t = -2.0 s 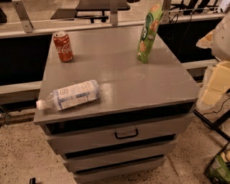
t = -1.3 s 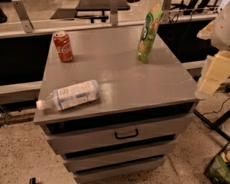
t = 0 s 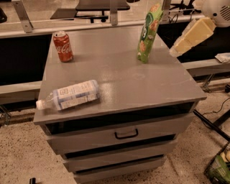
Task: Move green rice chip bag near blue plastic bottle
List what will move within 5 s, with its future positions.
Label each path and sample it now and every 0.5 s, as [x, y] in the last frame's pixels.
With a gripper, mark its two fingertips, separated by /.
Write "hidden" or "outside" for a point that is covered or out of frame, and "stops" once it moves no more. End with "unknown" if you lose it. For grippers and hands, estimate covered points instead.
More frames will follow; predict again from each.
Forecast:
green rice chip bag: [149, 33] [149, 33] [149, 33] [149, 33] [149, 33] [149, 33] [149, 33] [148, 32] [146, 30] [144, 30] [143, 29]
robot gripper with yellow fingers: [172, 53]/[192, 6] [169, 51]/[189, 6] [163, 45]/[185, 8] [153, 29]/[171, 11] [147, 27]/[163, 13] [142, 28]/[157, 16] [140, 32]/[154, 19] [143, 29]/[152, 22] [147, 27]/[151, 24] stops

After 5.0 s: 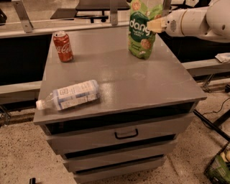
green rice chip bag: [143, 29] [141, 19] [134, 19] [126, 25] [119, 34] [112, 41] [107, 46] [103, 49] [101, 50] [99, 50] [99, 52]
robot gripper with yellow fingers: [147, 26]/[149, 24] [148, 16]/[150, 14] [141, 16]/[143, 14] [133, 21]/[135, 19] [126, 29]/[128, 27] [120, 36]/[122, 33] [115, 40]/[118, 37] [112, 43]/[114, 40] [110, 44]/[112, 41] [108, 45]/[111, 42] [106, 47]/[111, 40]

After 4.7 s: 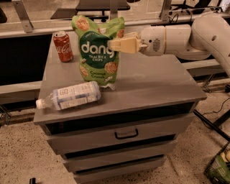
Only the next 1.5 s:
robot gripper with yellow fingers: [108, 45]/[110, 42] [105, 49]/[111, 38] [109, 52]/[114, 36] [114, 54]/[117, 35]

